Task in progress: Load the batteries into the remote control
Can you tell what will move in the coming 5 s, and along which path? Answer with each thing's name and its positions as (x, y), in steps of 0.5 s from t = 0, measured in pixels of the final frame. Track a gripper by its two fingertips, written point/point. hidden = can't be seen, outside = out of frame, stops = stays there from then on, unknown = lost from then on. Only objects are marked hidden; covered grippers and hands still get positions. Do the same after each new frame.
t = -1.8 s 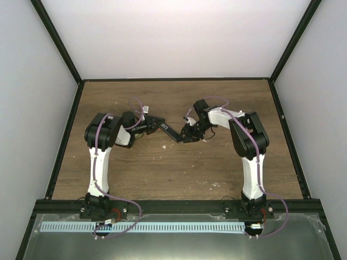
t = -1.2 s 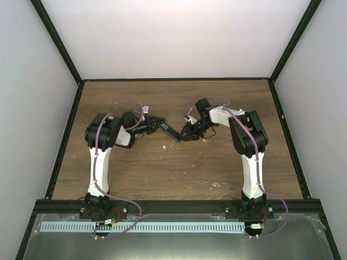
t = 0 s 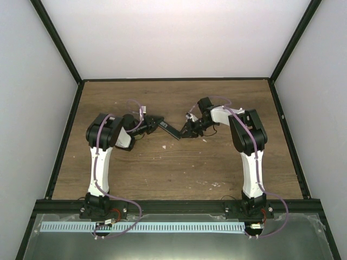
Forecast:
black remote control: (170, 130) (170, 129) (170, 128) (170, 127) (169, 126) stops
robot's right gripper: (179, 136)/(182, 137) (178, 134)/(181, 136) (179, 133)/(181, 134) (179, 132)/(181, 133) (178, 131)/(181, 132) (178, 130)/(181, 131) (178, 128)/(181, 129) (178, 128)/(181, 129) stops

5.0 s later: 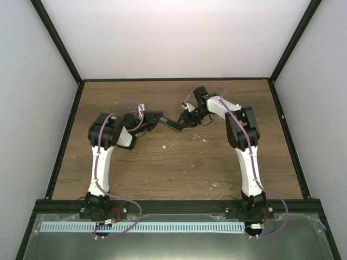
black remote control: (171, 124) (179, 135) (178, 135) (177, 136) (178, 137) (177, 137) (177, 137) (179, 135) (194, 130) (216, 128) (224, 130)
robot's left gripper: (163, 115)/(163, 114) (172, 125)/(173, 124) (172, 123)/(172, 122) (174, 123)/(174, 122) (175, 122)/(175, 121) (175, 122)/(175, 122) (175, 122)/(175, 121) (172, 124)/(170, 116) (155, 115)/(158, 109) (145, 115)/(155, 110) (144, 118)/(155, 113)
robot's right gripper: (176, 126)/(181, 127) (174, 118)/(179, 119) (179, 120)/(185, 119) (178, 125)/(183, 126) (174, 133)/(178, 134) (174, 135)/(176, 136) (174, 137)/(175, 137) (174, 137)/(174, 138) (195, 131)/(197, 131) (217, 127)/(219, 126) (223, 130)/(226, 129)

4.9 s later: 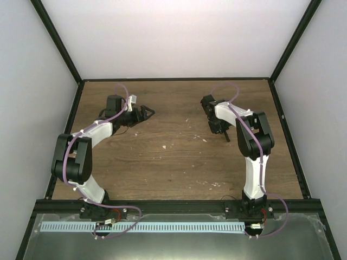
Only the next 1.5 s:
robot's left gripper: (144, 118)/(155, 113) (144, 118)/(155, 113) (142, 116)/(153, 111) (127, 95)/(143, 92)
robot's right gripper: (224, 130)/(226, 129) (216, 131)/(225, 126) (193, 124)/(211, 117) (218, 86)/(241, 86)

